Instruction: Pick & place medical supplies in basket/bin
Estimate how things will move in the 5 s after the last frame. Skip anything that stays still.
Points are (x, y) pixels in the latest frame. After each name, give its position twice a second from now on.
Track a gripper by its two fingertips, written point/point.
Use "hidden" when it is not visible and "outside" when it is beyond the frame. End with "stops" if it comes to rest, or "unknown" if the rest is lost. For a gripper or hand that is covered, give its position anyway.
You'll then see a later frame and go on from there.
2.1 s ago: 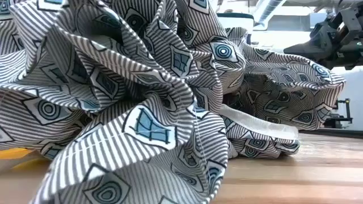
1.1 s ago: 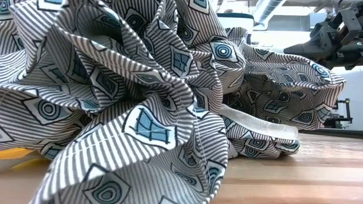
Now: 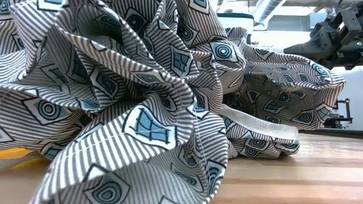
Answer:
robot's left gripper: (101, 4)/(100, 3) (110, 20)/(110, 19) (105, 2)/(104, 1) (111, 18)/(118, 11) (114, 75)/(114, 75) (126, 97)/(117, 97) (122, 105)/(114, 106) (116, 118)/(108, 120) (120, 118)/(116, 121) (117, 119)/(116, 120) (115, 109)/(114, 110)
robot's right gripper: (285, 52)/(280, 62) (285, 52)/(280, 62) (285, 52)/(280, 62) (286, 31)/(280, 44) (293, 8)/(285, 22) (296, 2)/(287, 17) (296, 2)/(287, 17) (296, 3)/(287, 17) (294, 5)/(286, 20) stops

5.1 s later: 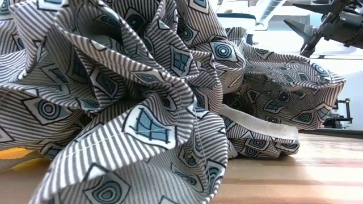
robot's left gripper: (112, 102)/(111, 103) (103, 72)/(102, 68) (56, 41)/(46, 22) outside outside outside outside (18, 12)/outside outside outside outside
robot's right gripper: (294, 5)/(286, 20) (294, 6)/(286, 20) (294, 5)/(286, 19) (294, 5)/(286, 19) (295, 4)/(287, 18) (296, 3)/(287, 17) (298, 1)/(288, 16) outside outside outside outside

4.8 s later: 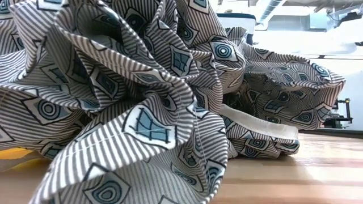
robot's left gripper: outside outside outside outside outside outside outside outside outside (104, 8)/outside (124, 25)/(127, 22)

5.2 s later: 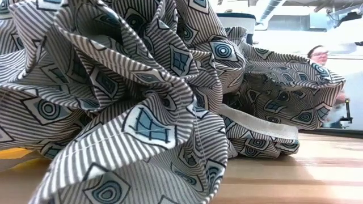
robot's left gripper: (128, 27)/(134, 26) (132, 27)/(140, 26) (132, 27)/(141, 26) (132, 27)/(140, 26) (132, 27)/(141, 26) (132, 27)/(141, 26) (132, 27)/(141, 26) (132, 27)/(141, 26) (132, 27)/(141, 25) (135, 24)/(144, 21) (136, 22)/(146, 19)
robot's right gripper: outside outside outside outside (69, 3)/(70, 17) (78, 15)/(77, 27) (78, 13)/(76, 26) (121, 15)/(117, 31) outside/(241, 9) outside (336, 32)/(339, 41)

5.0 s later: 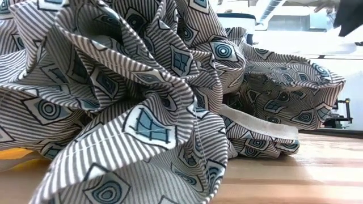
robot's left gripper: (136, 22)/(146, 19) (136, 21)/(146, 16) (138, 18)/(149, 13) (140, 16)/(151, 9) (143, 14)/(154, 6) (145, 14)/(155, 5) stops
robot's right gripper: (336, 32)/(339, 41) (311, 59)/(320, 68) (289, 89)/(303, 93) (289, 93)/(301, 97) (291, 98)/(303, 101) (287, 104)/(301, 106) (281, 102)/(297, 105) (275, 99)/(288, 104) (275, 103)/(288, 108) (273, 109)/(286, 114) (274, 107)/(287, 112)

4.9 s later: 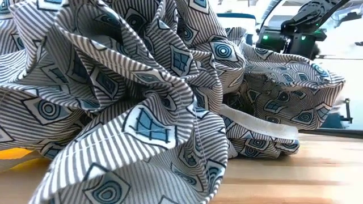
robot's right gripper: (273, 108)/(286, 113) (274, 106)/(287, 111) (275, 110)/(290, 115) (275, 121)/(290, 126) (282, 123)/(299, 127) (289, 125)/(310, 127) (289, 126)/(308, 127) (287, 128)/(303, 129) (285, 131)/(301, 133) (289, 132)/(305, 133) (291, 132)/(303, 133)

